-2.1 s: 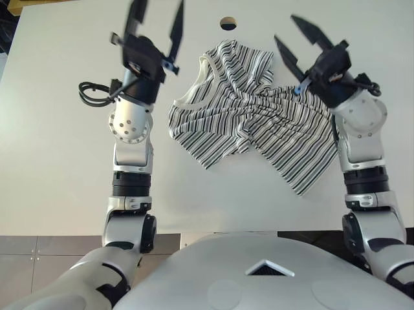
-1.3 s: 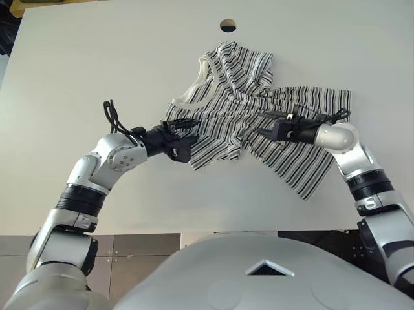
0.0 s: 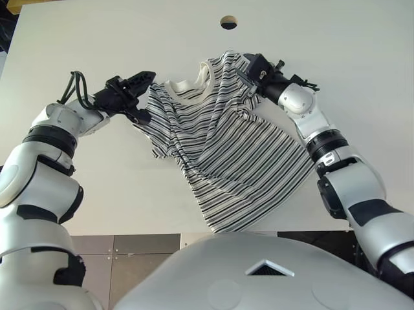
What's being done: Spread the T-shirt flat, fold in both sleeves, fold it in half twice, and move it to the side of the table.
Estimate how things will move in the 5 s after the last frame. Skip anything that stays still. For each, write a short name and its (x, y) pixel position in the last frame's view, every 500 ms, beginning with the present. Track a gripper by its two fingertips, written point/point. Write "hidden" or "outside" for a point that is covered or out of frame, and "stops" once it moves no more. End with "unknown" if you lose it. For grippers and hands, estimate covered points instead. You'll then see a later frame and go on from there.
black and white striped T-shirt: (227, 143) (242, 134) (253, 131) (263, 129) (263, 129) (263, 129) (264, 129) (266, 131) stops
left gripper: (156, 73)/(154, 78) (115, 0)/(133, 3) (142, 49)/(157, 55) (164, 89)/(177, 97) (170, 94)/(178, 99) (175, 95)/(180, 99) (183, 86)/(187, 89) (210, 82)/(213, 85) (229, 76)/(233, 79) (229, 71)/(236, 74) (223, 63)/(233, 66)
right gripper: (243, 55)/(235, 68) (298, 71)/(296, 78) outside outside outside (328, 0)/(306, 4) (324, 0)/(305, 6) (324, 4)/(309, 16) (339, 28)/(326, 39) (335, 59)/(327, 65) (335, 76)/(329, 79)

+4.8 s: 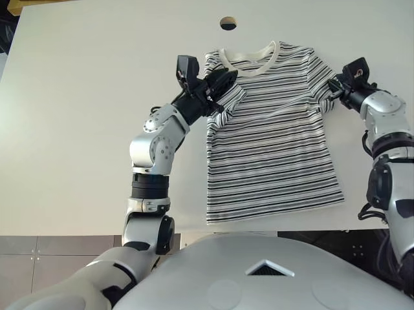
left gripper: (228, 68)/(238, 71) (214, 57)/(225, 59) (209, 52)/(219, 55) (209, 54)/(218, 56) (209, 55)/(218, 57) (210, 55)/(219, 57) (211, 55)/(220, 58) (210, 58)/(219, 61) (200, 110)/(205, 122) (198, 180)/(194, 192) (210, 199)/(204, 212)
right gripper: (332, 77)/(328, 81) (338, 73)/(332, 77) (344, 75)/(335, 80) (337, 79)/(331, 82) (321, 79)/(317, 82) (301, 76)/(298, 80) (281, 74)/(279, 78) (279, 72)/(275, 78) (326, 102)/(322, 112) (339, 165)/(341, 178) (333, 182)/(339, 195)

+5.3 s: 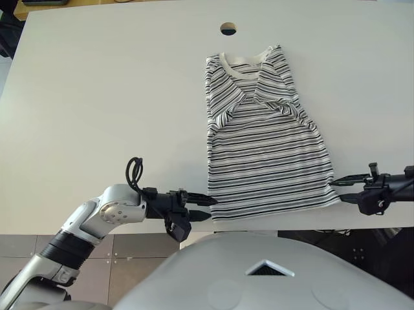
black and white striped T-shirt: (265, 138) (263, 138) (254, 129) (244, 121) (237, 114) (238, 111) (239, 109) (240, 111) (237, 126) (235, 134) (235, 134)
left gripper: (218, 202)/(212, 216) (223, 206)/(220, 211) (204, 164)/(204, 168) (186, 121)/(188, 125) (172, 86)/(175, 90) (169, 82)/(175, 86) (187, 91)/(192, 99) (212, 113)/(213, 124) (212, 99)/(210, 104) (209, 116)/(207, 126) (200, 167)/(197, 189)
right gripper: (328, 184)/(337, 196) (325, 191)/(330, 196) (314, 148)/(316, 153) (303, 104)/(302, 111) (295, 68)/(291, 75) (300, 60)/(291, 67) (293, 60)/(282, 70) (270, 88)/(264, 103) (247, 110)/(246, 126) (261, 118)/(260, 137) (299, 130)/(300, 154)

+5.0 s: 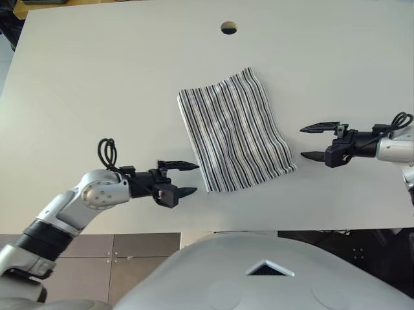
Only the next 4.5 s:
black and white striped T-shirt: (235, 134) (235, 134) (235, 151) (237, 167) (238, 168) (232, 155) (228, 148) (236, 131) (290, 97) (353, 80)
left gripper: (200, 167)/(197, 189) (216, 154)/(213, 177) (212, 182)/(211, 195) (206, 196)/(205, 205) (195, 183)/(195, 192) (184, 150)/(186, 160) (165, 105)/(173, 115) (136, 62)/(148, 68) outside outside
right gripper: (299, 130)/(300, 154) (267, 129)/(279, 151) (270, 149)/(283, 162) (278, 168)/(289, 176) (280, 162)/(287, 173) (268, 132)/(269, 143) (263, 106)/(255, 120) (260, 82)/(253, 97) (314, 71)/(307, 83) (396, 37)/(385, 46)

